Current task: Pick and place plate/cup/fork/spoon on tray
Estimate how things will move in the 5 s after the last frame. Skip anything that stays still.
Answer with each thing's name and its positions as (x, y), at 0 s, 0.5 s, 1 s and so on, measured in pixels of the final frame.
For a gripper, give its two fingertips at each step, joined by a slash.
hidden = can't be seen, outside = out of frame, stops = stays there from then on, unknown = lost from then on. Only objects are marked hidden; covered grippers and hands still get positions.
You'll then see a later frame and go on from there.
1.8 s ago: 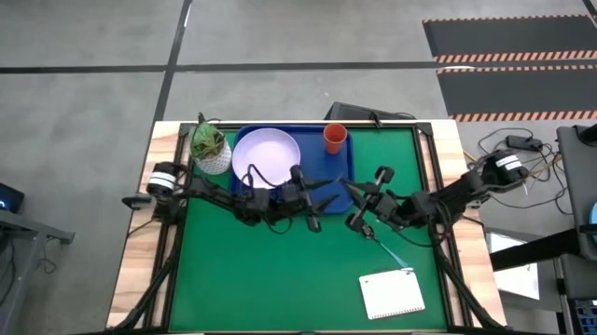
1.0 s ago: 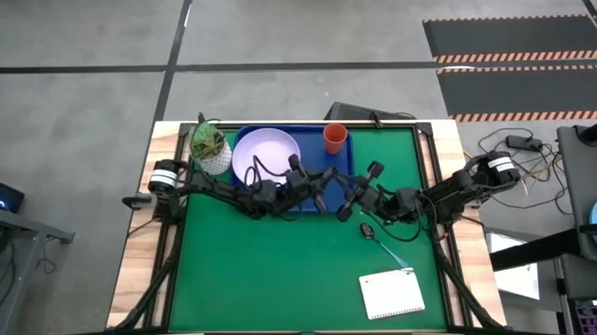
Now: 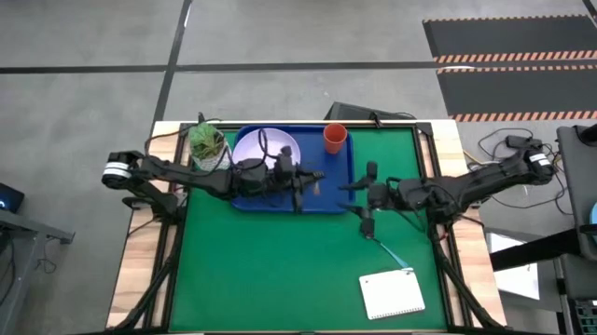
fork with orange handle: (315, 174) (323, 185) (323, 185) (324, 184) (324, 178) (324, 167) (326, 162) (326, 162) (326, 162) (326, 162) (313, 160)
robot's left gripper: (322, 173)/(323, 173) (327, 183)/(327, 183) (327, 182)/(327, 182) (327, 178)/(327, 178) (323, 164)/(325, 170) (313, 151)/(317, 159) (320, 157)/(324, 164) (321, 152)/(326, 159) (326, 152)/(330, 157) (327, 155)/(328, 155) (315, 152)/(315, 152)
robot's right gripper: (339, 203)/(340, 189) (332, 204)/(332, 190) (319, 193)/(319, 185) (321, 192)/(321, 192) (321, 184)/(321, 184) (320, 165)/(320, 165) (323, 159)/(323, 159) (323, 159)/(323, 159) (323, 158)/(323, 158) (322, 159)/(322, 158) (326, 159)/(331, 151)

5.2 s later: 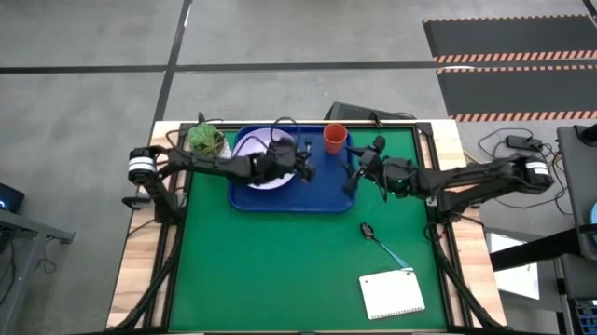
fork with orange handle: (305, 159) (293, 158) (300, 163) (317, 170) stops
robot's left gripper: (308, 152)/(308, 152) (295, 149)/(295, 149) (300, 155)/(300, 155) (318, 164)/(318, 164) (316, 163)/(316, 163) (310, 165)/(313, 166) (317, 165)/(319, 168) (322, 172)/(322, 172) (318, 171)/(318, 171) (312, 181)/(312, 181) (279, 180)/(279, 180)
robot's right gripper: (336, 156)/(343, 147) (355, 154)/(360, 145) (357, 153)/(363, 145) (359, 153)/(364, 146) (359, 153)/(364, 146) (359, 153)/(364, 146) (359, 154)/(364, 147) (359, 154)/(363, 148) (360, 153)/(362, 149) (350, 162)/(350, 162) (327, 176)/(327, 175)

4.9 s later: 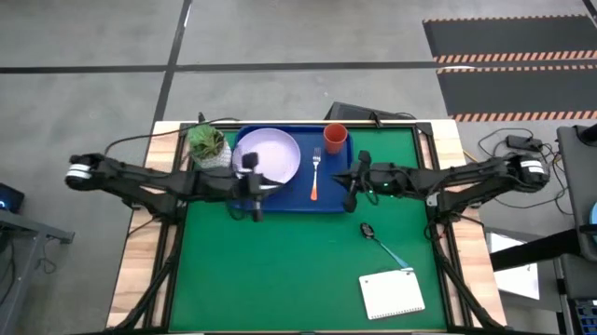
robot's left gripper: (285, 185)/(285, 185) (261, 181)/(261, 181) (252, 176)/(252, 176) (251, 173)/(251, 173) (252, 171)/(252, 171) (258, 182)/(258, 182) (268, 188)/(268, 188) stops
robot's right gripper: (331, 176)/(331, 176) (326, 175)/(326, 175) (322, 172)/(322, 172) (315, 169)/(315, 169) (315, 171)/(315, 171) (310, 172)/(310, 172) (309, 190)/(309, 190) (316, 197)/(316, 197) (331, 229)/(331, 229) (359, 234)/(360, 232) (376, 248)/(382, 238)

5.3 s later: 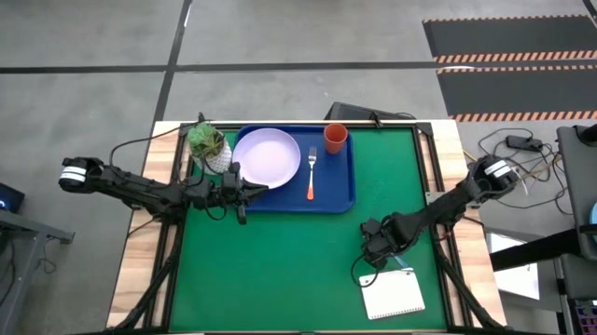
spoon with teal handle: (384, 246) (385, 240) (364, 226) (340, 208) (329, 192) (329, 187) (330, 182) (331, 181) stops
robot's left gripper: (268, 188)/(268, 188) (268, 187)/(268, 187) (268, 185)/(268, 185) (268, 185)/(268, 185) (265, 179)/(265, 179) (261, 176)/(261, 176) stops
robot's right gripper: (376, 252)/(382, 243) (376, 244)/(376, 243) (359, 221)/(359, 221) (332, 203)/(332, 203) (325, 190)/(325, 190) (325, 183)/(326, 183) (328, 176)/(328, 176) stops

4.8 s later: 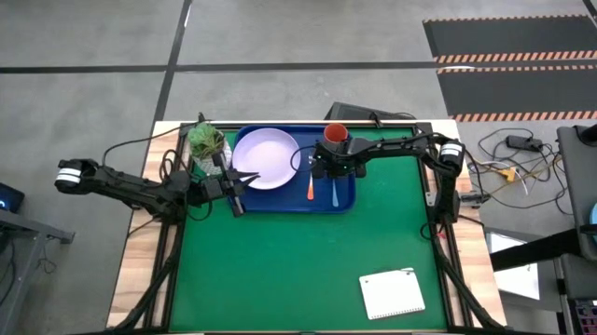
robot's right gripper: (330, 175)/(330, 175) (330, 174)/(331, 174) (330, 174)/(331, 174) (330, 174)/(331, 174) (325, 175)/(328, 174) (318, 173)/(318, 173) (324, 170)/(324, 170) (328, 168)/(328, 168) (320, 176)/(320, 176) (335, 194)/(335, 194) (328, 197)/(328, 197)

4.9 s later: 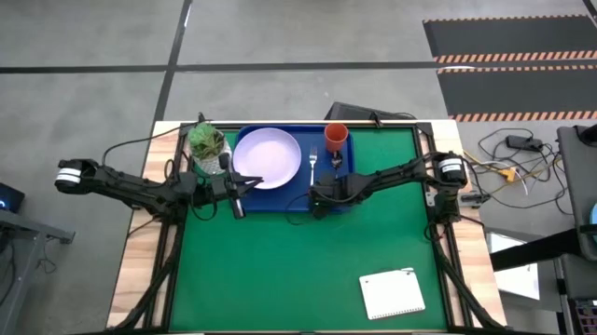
robot's right gripper: (326, 195)/(326, 195) (332, 196)/(332, 196) (324, 198)/(324, 198) (324, 198)/(324, 198) (328, 181)/(328, 181) (322, 167)/(322, 167) (330, 162)/(330, 162) (331, 161)/(331, 161) (339, 167)/(339, 167) (331, 180)/(331, 180) (319, 201)/(319, 201)

